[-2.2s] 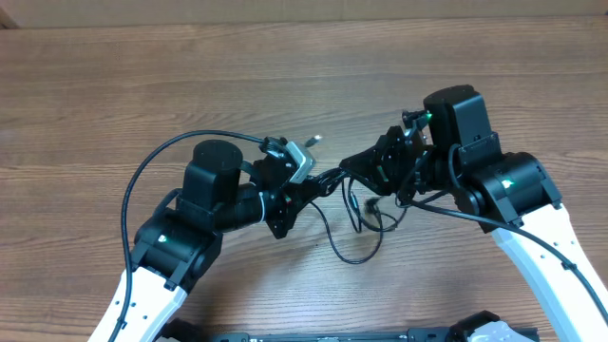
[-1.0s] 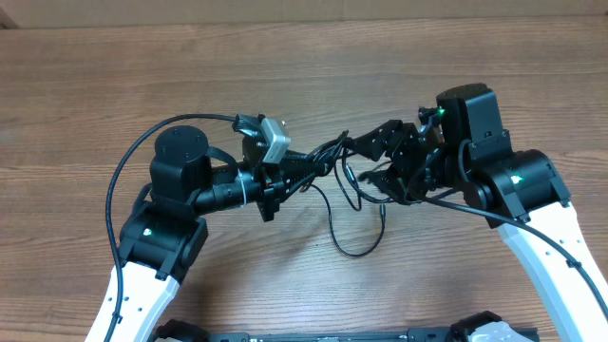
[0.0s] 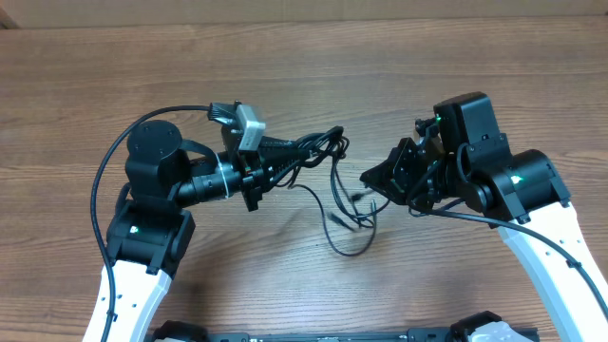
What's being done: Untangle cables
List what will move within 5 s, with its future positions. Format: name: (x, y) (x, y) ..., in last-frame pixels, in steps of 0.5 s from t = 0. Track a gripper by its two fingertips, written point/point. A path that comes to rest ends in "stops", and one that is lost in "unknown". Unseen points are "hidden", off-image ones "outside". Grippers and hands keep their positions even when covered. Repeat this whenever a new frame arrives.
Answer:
tangled black cables: (332, 181) (334, 182) (334, 182) (344, 185) (338, 188) (343, 208) (337, 214) (334, 216) stops
robot's left gripper: (308, 152)/(308, 152) (310, 157)/(310, 158) (310, 159)/(310, 159) (330, 172)/(331, 173) (333, 177)/(335, 191) (334, 184)/(334, 188) (325, 178)/(327, 181) (293, 187)/(306, 195) (276, 196)/(295, 203) stops
robot's right gripper: (365, 181)/(365, 181) (347, 162)/(367, 186) (344, 158)/(358, 180) (341, 165)/(341, 166) (345, 162)/(345, 162) (346, 161)/(346, 161) (365, 158)/(405, 184) (377, 181)/(423, 201) (341, 212)/(383, 217) (320, 227)/(357, 228) (322, 228)/(343, 230)

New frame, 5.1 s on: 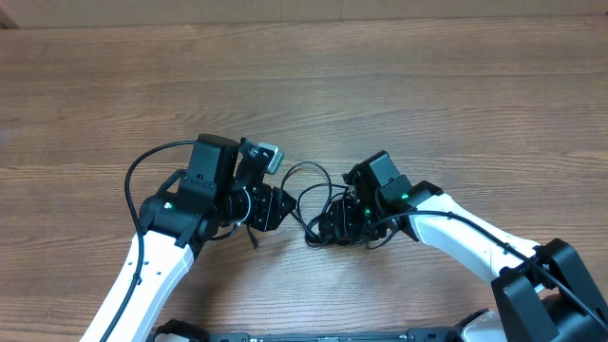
tangled black cables: (332, 215) (323, 211) (325, 202) (323, 202) (323, 202) (322, 202) (316, 202) (315, 160) (300, 140) stops
robot's left gripper: (276, 197)/(295, 204) (278, 198)/(295, 204) (268, 196)/(294, 212) (214, 205)/(263, 225) (207, 208)/(258, 225) (211, 207)/(261, 221) (214, 205)/(264, 218) (223, 193)/(272, 201) (247, 169)/(292, 185) (253, 141)/(298, 159) (253, 125)/(300, 144)
robot's right gripper: (322, 228)/(341, 230) (317, 233)/(317, 233) (307, 184)/(307, 184) (300, 175)/(302, 178) (309, 192)/(338, 210) (303, 185)/(335, 203) (312, 199)/(313, 199) (319, 142)/(319, 142) (317, 124)/(317, 124) (313, 132)/(313, 132) (313, 136)/(313, 136)

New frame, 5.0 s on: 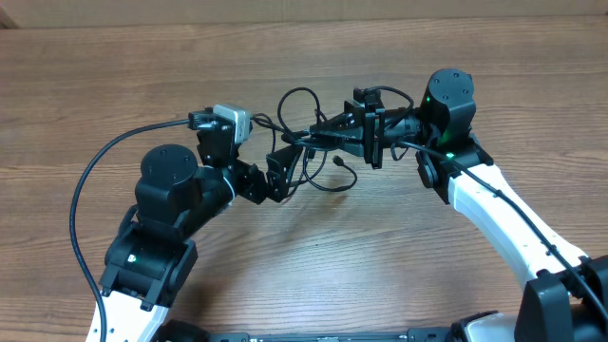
tangled black cables: (300, 143) (297, 145) (294, 148) (284, 161) (271, 177) (273, 197) (275, 208) (283, 212) (289, 209) (287, 206) (290, 205)
robot's left gripper: (253, 125)/(300, 144) (258, 117)/(301, 133) (290, 127)/(291, 127) (288, 124)/(289, 124) (261, 147)/(261, 147) (257, 173)/(258, 173) (265, 183)/(266, 183) (284, 184)/(285, 184) (279, 181)/(279, 181) (274, 178)/(275, 178) (283, 177)/(283, 177)
robot's right gripper: (313, 136)/(313, 136) (300, 147)/(300, 148) (298, 147)/(298, 147) (292, 122)/(298, 170) (322, 107)/(332, 139) (333, 138)/(364, 146) (300, 208)/(322, 174) (307, 194)/(315, 181) (316, 179)/(316, 179) (328, 170)/(341, 161) (318, 183)/(333, 169)

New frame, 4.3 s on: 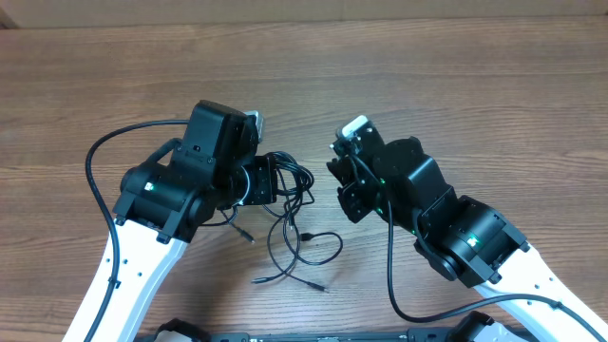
tangled black cables: (286, 207) (289, 205) (292, 204) (293, 203) (293, 203) (293, 203) (296, 203) (298, 202) (299, 202) (299, 201) (309, 194)
robot's left gripper: (274, 179)/(275, 179) (279, 177)/(280, 177) (284, 177)/(284, 177) (278, 179)/(279, 179) (291, 175)/(291, 175) (283, 178)/(284, 178) (291, 179)/(291, 179) (291, 181)/(292, 181) (305, 179)/(305, 179) (305, 178)/(305, 178) (312, 183)/(312, 183)
robot's right gripper: (333, 164)/(334, 164) (319, 183)/(335, 168) (317, 183)/(332, 168) (317, 182)/(331, 168) (316, 182)/(331, 168) (318, 181)/(332, 167) (320, 180)/(335, 167) (325, 177)/(340, 164) (326, 175)/(341, 162) (316, 171)/(331, 158) (311, 154)/(326, 141)

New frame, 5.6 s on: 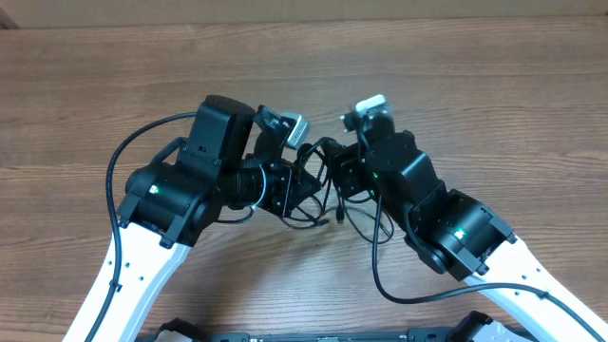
tangled black cables: (327, 184) (347, 149) (345, 143) stops
robot's left gripper: (319, 187)/(319, 187) (322, 202)/(322, 202) (301, 183)/(317, 187) (313, 132)/(344, 133) (335, 138)/(359, 140) (351, 164)/(359, 163) (355, 142)/(376, 142) (336, 121)/(364, 122) (334, 120)/(363, 122) (338, 121)/(366, 121) (342, 122)/(362, 121)
robot's right gripper: (330, 140)/(361, 129) (403, 117)/(451, 130) (407, 130)/(456, 145) (407, 137)/(457, 152) (406, 142)/(455, 157) stops

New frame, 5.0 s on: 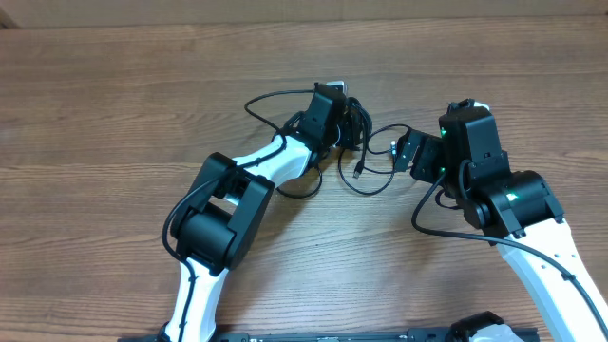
tangled black cables: (343, 145) (344, 147) (334, 165) (312, 174) (315, 188) (329, 198) (332, 197) (332, 193) (333, 198) (331, 199) (319, 188)
robot's left gripper: (342, 122)/(362, 121) (352, 124)/(352, 124) (344, 142)/(344, 142) (313, 145)/(314, 145) (314, 158)/(314, 158) (329, 169)/(329, 169) (328, 165)/(328, 165) (329, 160)/(330, 161) (337, 166)/(337, 166) (334, 168)/(334, 168) (294, 156)/(294, 156)
robot's right gripper: (403, 143)/(452, 158) (401, 146)/(449, 160) (376, 163)/(422, 163) (355, 178)/(394, 167) (340, 196)/(357, 168) (340, 195)/(354, 171) (340, 198)/(349, 174) (338, 198)/(346, 171) (338, 198)/(344, 171) (340, 178)/(340, 178) (339, 181)/(339, 181)

